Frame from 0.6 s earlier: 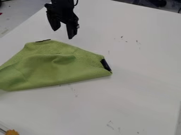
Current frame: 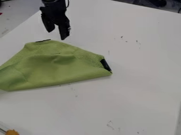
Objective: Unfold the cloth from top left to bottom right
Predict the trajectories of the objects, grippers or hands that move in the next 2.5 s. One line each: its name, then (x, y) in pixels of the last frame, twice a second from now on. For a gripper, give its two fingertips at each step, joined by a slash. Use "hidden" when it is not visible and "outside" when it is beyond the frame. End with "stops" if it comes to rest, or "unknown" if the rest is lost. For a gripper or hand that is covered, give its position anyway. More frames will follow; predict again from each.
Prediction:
green cloth: (49, 66) (49, 66) (49, 66) (47, 60) (46, 59) (45, 66)
black robot gripper: (49, 32)/(63, 39) (42, 38)/(53, 44) (42, 42)/(47, 46) (41, 35)/(44, 38) (45, 37)/(47, 39) (56, 51)/(59, 52)

